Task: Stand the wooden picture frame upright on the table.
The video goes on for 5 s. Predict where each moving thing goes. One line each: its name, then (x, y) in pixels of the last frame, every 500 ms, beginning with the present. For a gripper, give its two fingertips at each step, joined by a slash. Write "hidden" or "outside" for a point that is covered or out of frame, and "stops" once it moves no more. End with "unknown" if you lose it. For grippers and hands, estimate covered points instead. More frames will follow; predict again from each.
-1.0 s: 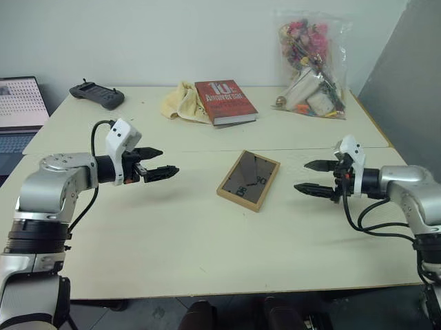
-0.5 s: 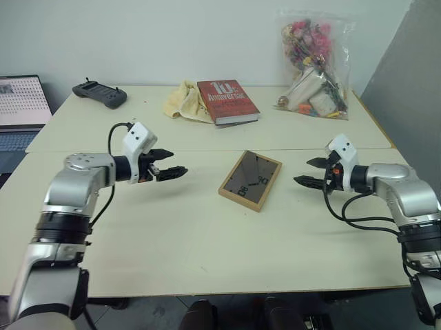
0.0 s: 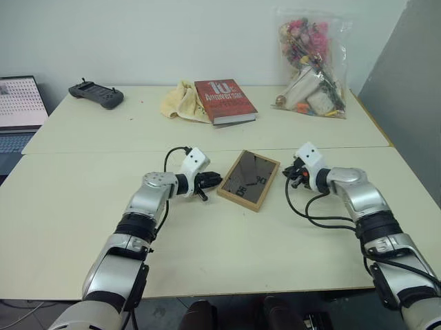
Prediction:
wooden picture frame: (249, 181) (248, 181) (232, 209) (231, 210) (231, 211) (231, 211) (231, 211) (231, 211) (222, 208) (225, 204) (224, 165)
left gripper: (220, 176)/(223, 179) (224, 190)/(225, 192) (214, 214)/(215, 217) (210, 204)/(211, 207) (206, 194)/(207, 197) (201, 186)/(202, 188) (185, 218)/(183, 220) (212, 228)/(209, 231) (222, 225)/(217, 230) (222, 224)/(219, 228) (223, 191)/(221, 193)
right gripper: (285, 170)/(282, 173) (269, 170)/(267, 173) (247, 192)/(247, 195) (251, 198)/(250, 201) (254, 205)/(253, 208) (256, 209)/(255, 212) (262, 202)/(261, 204) (259, 206)/(258, 208) (248, 209)/(246, 212) (251, 206)/(249, 209) (262, 145)/(255, 153)

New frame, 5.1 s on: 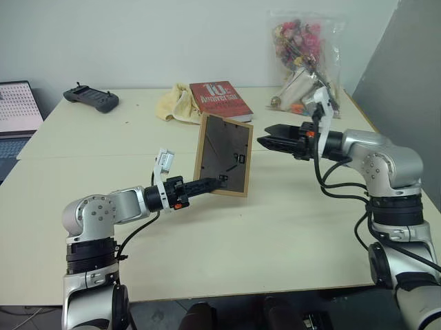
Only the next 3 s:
wooden picture frame: (224, 155) (223, 151) (218, 152) (223, 159) (234, 166) (239, 169) (236, 150)
left gripper: (223, 182)/(221, 185) (221, 179)/(219, 183) (216, 180)/(214, 183) (220, 184)/(218, 188) (226, 187)/(223, 194) (222, 182)/(219, 192) (194, 178)/(209, 188)
right gripper: (264, 129)/(256, 140) (227, 129)/(213, 151) (248, 131)/(236, 158) (270, 126)/(260, 155) (253, 131)/(250, 156) (251, 144)/(251, 157) (238, 155)/(240, 159)

